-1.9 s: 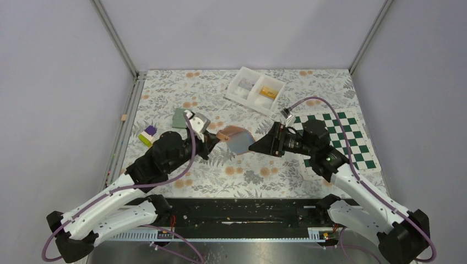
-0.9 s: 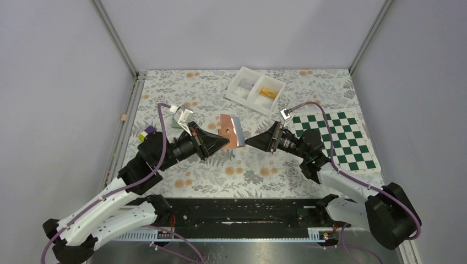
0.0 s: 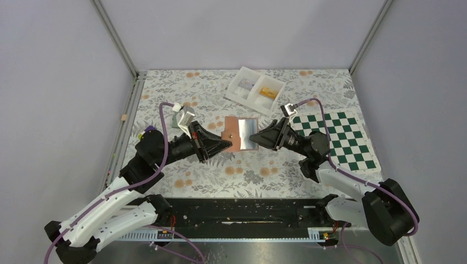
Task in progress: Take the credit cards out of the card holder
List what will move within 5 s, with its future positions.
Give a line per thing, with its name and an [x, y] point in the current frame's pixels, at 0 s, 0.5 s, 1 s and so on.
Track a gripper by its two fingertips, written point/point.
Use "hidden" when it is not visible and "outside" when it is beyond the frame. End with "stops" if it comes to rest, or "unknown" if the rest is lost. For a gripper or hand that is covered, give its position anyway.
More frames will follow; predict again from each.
salmon-brown card holder: [241, 133] [243, 135] [244, 135] [244, 135] [244, 136] [245, 139] [246, 141] [247, 140] stops
robot's left gripper: [231, 141]/[232, 142] [229, 140]/[229, 140] [229, 142]/[229, 142] [229, 142]/[230, 142] [229, 141]/[229, 141] [218, 139]/[230, 147] [214, 126]/[228, 137] [232, 136]/[250, 151] [228, 133]/[248, 147] [216, 134]/[237, 146] [222, 127]/[243, 140]
robot's right gripper: [250, 136]/[246, 136] [252, 138]/[250, 137] [250, 140]/[250, 139] [252, 138]/[251, 138] [252, 137]/[252, 137] [256, 144]/[256, 144] [256, 145]/[256, 145] [256, 143]/[256, 143] stops

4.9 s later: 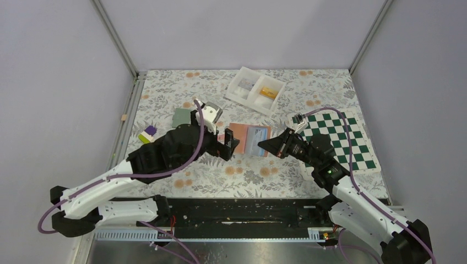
salmon-brown card holder: [250, 139] [252, 141] [253, 143] [248, 148] [241, 156] [246, 152] [251, 146] [253, 143] [256, 139] [255, 139] [250, 140]
robot's left gripper: [218, 128]/[240, 140] [238, 134]/[258, 149] [228, 129]/[249, 141] [214, 131]/[234, 140] [218, 128]/[232, 145] [229, 133]/[242, 146] [251, 142]/[261, 151] [246, 137]/[256, 142] [261, 141]/[270, 144] [245, 136]/[252, 138] [246, 141]/[251, 143]
robot's right gripper: [259, 143]/[259, 143] [260, 145]/[260, 145] [263, 146]/[263, 146] [262, 147]/[262, 147] [255, 158]/[255, 158] [257, 156]/[257, 156] [264, 149]/[264, 149] [264, 145]/[264, 145] [267, 143]/[267, 143] [265, 144]/[265, 144] [260, 145]/[260, 145]

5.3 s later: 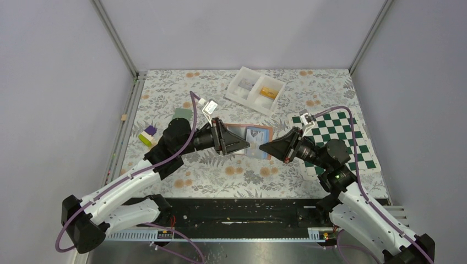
robot's left gripper: [246, 141]/[250, 143] [247, 141]/[248, 142] [247, 142]/[247, 143] [243, 143]/[244, 145] [243, 143]/[244, 145] [244, 145]/[244, 146] [244, 146]/[244, 146] [242, 149]/[242, 149] [240, 148]/[241, 151] [242, 147]/[243, 150] [243, 147]/[244, 148]

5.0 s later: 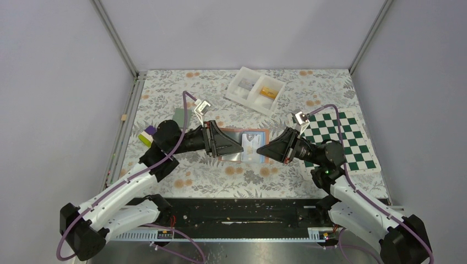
robot's left gripper: [243, 147]/[244, 148] [244, 149]/[245, 149] [243, 149]/[243, 149] [239, 150]/[239, 150] [231, 143]/[235, 147] [237, 145]/[239, 146] [240, 144]/[241, 145] [239, 146]/[239, 147] stops

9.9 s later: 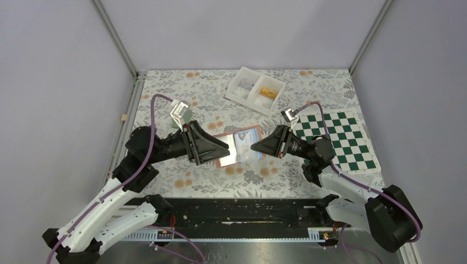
salmon-brown card holder: [238, 147] [238, 145] [239, 144] [240, 144] [240, 144] [238, 147] [237, 152] [235, 158] [235, 158] [235, 152] [237, 140]
robot's left gripper: [230, 145]/[231, 150] [236, 144]/[240, 146] [235, 144]/[238, 145] [238, 145]/[240, 145] [238, 145]/[238, 145] [230, 143]/[232, 143] [221, 140]/[229, 147] [235, 150]/[239, 154] [243, 151]/[244, 151] [237, 140]/[237, 140] [236, 130]/[236, 129]
robot's right gripper: [251, 145]/[251, 145] [251, 144]/[251, 144] [252, 143]/[252, 143] [252, 143]/[252, 143] [252, 143]/[252, 143] [252, 143]/[252, 143] [250, 149]/[250, 149] [249, 152]/[249, 152] [247, 152]/[247, 152] [251, 137]/[250, 139] [240, 142]/[240, 142]

